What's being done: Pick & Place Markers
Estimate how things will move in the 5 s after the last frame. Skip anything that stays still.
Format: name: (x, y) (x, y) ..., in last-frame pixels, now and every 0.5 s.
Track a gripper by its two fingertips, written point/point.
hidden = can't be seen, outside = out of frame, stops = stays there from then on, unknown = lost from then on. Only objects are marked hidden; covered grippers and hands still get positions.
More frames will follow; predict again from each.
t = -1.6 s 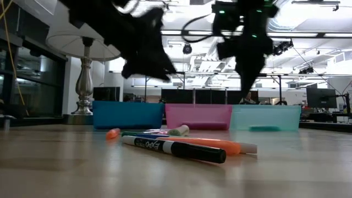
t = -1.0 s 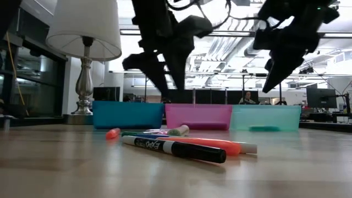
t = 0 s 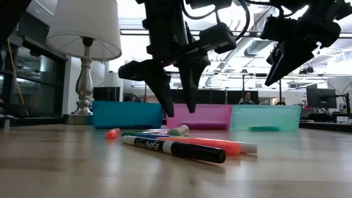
yellow-green marker: (178, 131) (178, 131) (177, 131) (177, 131) (175, 131) (191, 100) (211, 53) (247, 28) (265, 20) (262, 24) (255, 32)
magenta Expo marker: (160, 132) (157, 131) (155, 131) stops
black Expo marker: (173, 148) (165, 150) (157, 152) (149, 153) (162, 150) (170, 148) (175, 147) stops
orange highlighter: (113, 134) (104, 133) (96, 133) (87, 133) stops
pink highlighter: (153, 134) (143, 133) (133, 132) (123, 131) stops
robot's left gripper: (172, 118)/(190, 114) (172, 135)/(191, 133) (168, 139)/(185, 139) (156, 155)/(170, 158) (159, 157)/(164, 158) (191, 108)/(196, 109) (200, 55)/(204, 55) (254, 29)/(259, 28) (267, 22)/(272, 20) (272, 18)/(277, 16) (257, 31)/(272, 25)
robot's right gripper: (271, 82)/(266, 85) (268, 80)/(264, 84) (268, 80)/(264, 84) (269, 81)/(264, 84) (269, 81)/(264, 84) (268, 78)/(262, 82) (250, 63)/(244, 68) (276, 14)/(262, 24) outside/(265, 4) outside/(270, 1) (270, 3)/(266, 6)

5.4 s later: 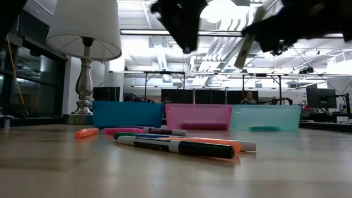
yellow-green marker: (250, 38) (226, 62) (207, 86) (205, 97) (200, 99) hidden hidden hidden hidden hidden hidden
robot's left gripper: (185, 49)/(194, 51) (162, 35)/(170, 41) (160, 33)/(169, 38) (157, 19)/(166, 24) (142, 26)/(147, 33) (111, 51)/(118, 51) (102, 76)/(110, 74) (92, 95)/(101, 94) (99, 92)/(108, 90) (107, 89)/(115, 85) (108, 88)/(117, 85)
robot's right gripper: (243, 30)/(241, 32) (219, 56)/(219, 57) (199, 86)/(199, 86) (201, 100)/(200, 100) (196, 100)/(195, 101) (194, 100)/(193, 101) (204, 75)/(203, 77) (231, 48)/(226, 52) (253, 46)/(243, 54) (264, 39)/(252, 47) (202, 56)/(195, 65)

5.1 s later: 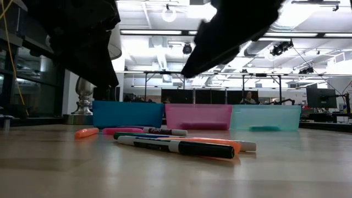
magenta Expo marker: (155, 131) (155, 131) (155, 131) (155, 131) (155, 131) (155, 131) (155, 131) (155, 131) (156, 131) (159, 131) (164, 131)
robot's left gripper: (108, 88)/(116, 85) (103, 86)/(109, 88) (79, 83)/(82, 90) (52, 90)/(55, 98) (51, 101)/(53, 108) (51, 101)/(54, 108) stops
robot's right gripper: (191, 65)/(186, 74) (178, 97)/(178, 97) (174, 124)/(177, 122) (166, 122)/(170, 121) (160, 119)/(164, 118) (157, 120)/(162, 120) (152, 134)/(157, 133) (156, 138)/(161, 137) (162, 144)/(164, 143) (168, 147)/(168, 146) (169, 133)/(170, 133)

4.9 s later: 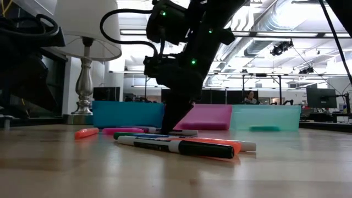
magenta Expo marker: (163, 131) (166, 128) (157, 80) (165, 46) (175, 20) (188, 8) (195, 18) (220, 4) (234, 4) hidden (139, 124)
robot's left gripper: (53, 103)/(56, 109) (57, 105)/(60, 110) (89, 75)/(97, 76) (112, 65)/(122, 65) (160, 42)/(166, 40) (187, 17)/(191, 12) (189, 11)/(193, 6) (190, 17)/(194, 13) (193, 9)/(196, 2) outside (212, 0)/outside
robot's right gripper: (169, 136)/(169, 135) (168, 129)/(168, 129) (160, 82)/(160, 82) (164, 32)/(164, 33) (181, 25)/(181, 25) (187, 7)/(187, 8) (197, 19)/(197, 19) (223, 5)/(223, 5) outside (216, 0)/(216, 1) outside

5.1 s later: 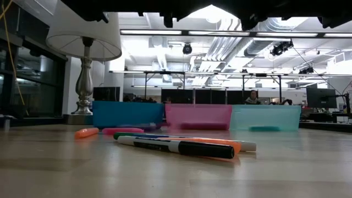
magenta Expo marker: (139, 124) (131, 128) stops
robot's left gripper: (212, 1)/outside (202, 56)/(206, 53) (189, 64)/(193, 62) (134, 102)/(135, 105) (128, 114)/(129, 116) (119, 123)/(119, 127) (117, 129)/(117, 133) (120, 124)/(118, 127) (127, 118)/(125, 122) (127, 116)/(126, 121) (125, 119)/(123, 123)
robot's right gripper: outside/(212, 0) (226, 66)/(226, 66) (229, 65)/(229, 65) (222, 66)/(221, 68) (225, 70)/(223, 72) (225, 71)/(224, 73) (225, 71)/(224, 73) (226, 72)/(224, 74) (227, 74)/(225, 75) stops

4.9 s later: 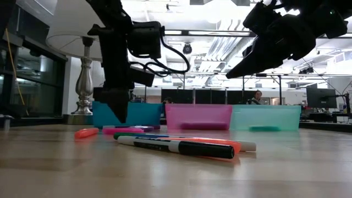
magenta Expo marker: (131, 128) (131, 128) (131, 128) (131, 128) (131, 128) (131, 128) (132, 128) (131, 127) (131, 123) (130, 111) (130, 99)
robot's left gripper: (125, 117)/(124, 122) (124, 122)/(122, 125) (125, 122)/(123, 126) (125, 131)/(123, 135) (121, 136)/(119, 138) (120, 138)/(119, 139) (119, 139)/(119, 139) (119, 139)/(119, 139) (131, 124)/(131, 124) (124, 102)/(123, 102) (126, 92)/(126, 92)

